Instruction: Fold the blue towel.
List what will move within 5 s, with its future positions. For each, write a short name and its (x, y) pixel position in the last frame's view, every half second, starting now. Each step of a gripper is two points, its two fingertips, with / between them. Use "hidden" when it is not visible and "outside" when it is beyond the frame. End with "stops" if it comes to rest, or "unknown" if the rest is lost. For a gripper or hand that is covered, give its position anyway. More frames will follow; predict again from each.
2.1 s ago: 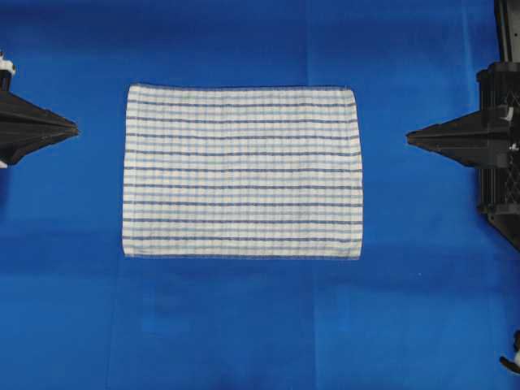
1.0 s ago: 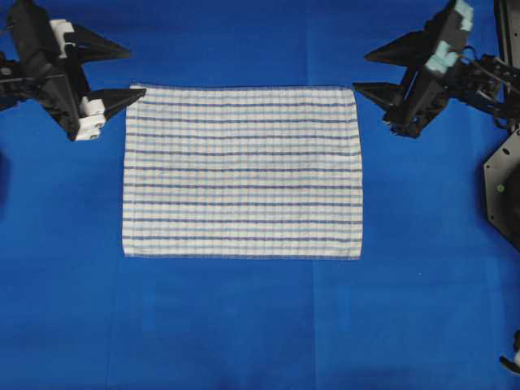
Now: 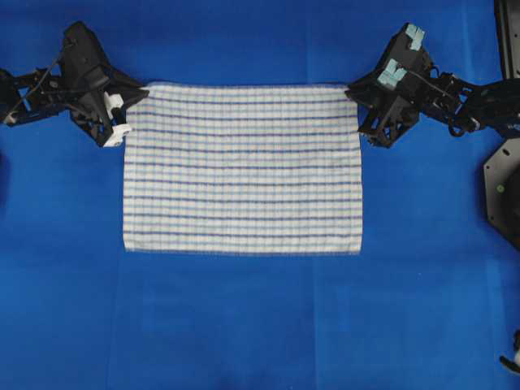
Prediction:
blue-striped white towel: (242, 168) (242, 168) (242, 168) (242, 179) (242, 198) (242, 209) stops
robot's left gripper: (143, 89)/(145, 93) (145, 88)/(147, 92) (148, 92)/(149, 96) (145, 124)/(146, 129) (139, 171)/(139, 176) (136, 195)/(135, 200) (132, 213)/(131, 218) (136, 197)/(129, 237) (147, 175)/(143, 214) (159, 137)/(161, 174) (161, 150)/(164, 179)
robot's right gripper: (348, 94)/(353, 87) (348, 92)/(351, 89) (351, 91)/(353, 87) (363, 123)/(365, 119) (365, 174)/(366, 170) (364, 194)/(365, 190) (359, 216)/(360, 211) (357, 239)/(361, 206) (351, 225)/(360, 181) (343, 169)/(360, 129) (332, 176)/(349, 142)

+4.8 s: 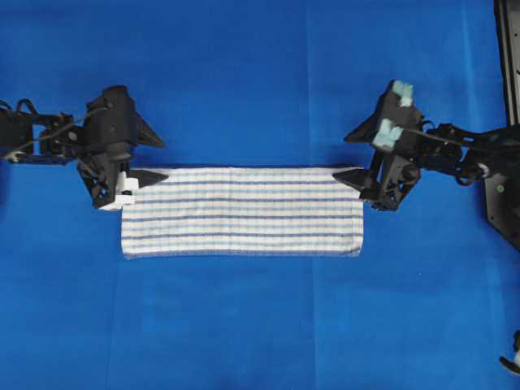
blue-striped white towel: (242, 211) (242, 210) (242, 211) (248, 206) (258, 187) (281, 158) (323, 149) (323, 148) (301, 151) (280, 152) (263, 150)
robot's left gripper: (163, 143)/(166, 178) (164, 170)/(164, 174) (163, 171)/(164, 175) (170, 175)/(170, 179) (189, 185)/(190, 189) (253, 215)/(253, 219) (331, 223)/(332, 228) (340, 226)/(341, 230) (306, 231)/(308, 235) (262, 224)/(263, 227) (235, 220)/(237, 223)
robot's right gripper: (334, 174)/(352, 136) (336, 176)/(342, 163) (337, 174)/(339, 171) (343, 171)/(344, 167) (334, 134)/(335, 130) (323, 67)/(325, 63) (324, 30)/(327, 26) (318, 27)/(321, 24) (294, 34)/(296, 31) (263, 31)/(266, 28) (245, 31)/(247, 27)

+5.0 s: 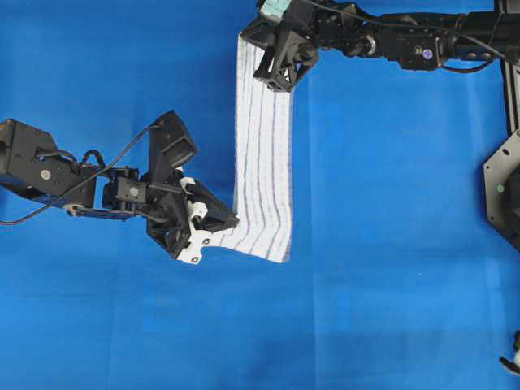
blue-striped white towel: (263, 150) (250, 146) (249, 145) (249, 145) (249, 145) (249, 145) (249, 145) (249, 145) (249, 144) (249, 136) (248, 130)
robot's left gripper: (235, 220)/(237, 223) (221, 204)/(240, 239) (183, 206)/(199, 240) (178, 154)/(193, 192) (187, 64)/(205, 108) (203, 13)/(224, 54) (204, 12)/(227, 50) (217, 31)/(227, 49) (225, 42)/(227, 46) (224, 29)/(226, 33) (221, 19)/(223, 23)
robot's right gripper: (245, 31)/(247, 27) (235, 43)/(260, 2) (242, 43)/(266, 2) (282, 59)/(306, 19) (298, 69)/(322, 29) (288, 55)/(314, 18) (280, 60)/(306, 26) (286, 51)/(301, 31) (291, 44)/(294, 40) (283, 35)/(287, 31) (284, 26)/(288, 22)

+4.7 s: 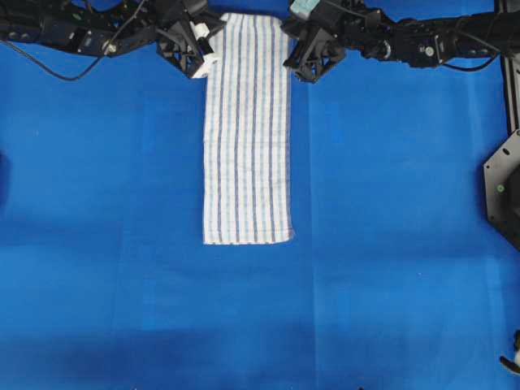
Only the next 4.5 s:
blue-striped white towel: (248, 129) (248, 130) (248, 131) (248, 144) (247, 161) (247, 179) (247, 190) stops
robot's left gripper: (223, 19)/(225, 23) (221, 20)/(223, 24) (224, 26)/(227, 30) (224, 83)/(225, 89) (218, 173)/(218, 179) (214, 216)/(214, 221) (216, 213)/(216, 222) (206, 191)/(201, 237) (159, 175)/(152, 225) unknown
robot's right gripper: (284, 25)/(288, 21) (286, 27)/(289, 23) (286, 28)/(290, 23) (286, 87)/(289, 81) (292, 161)/(294, 155) (294, 212)/(295, 205) (293, 217)/(296, 200) (295, 230)/(304, 182) (344, 216)/(346, 162) unknown

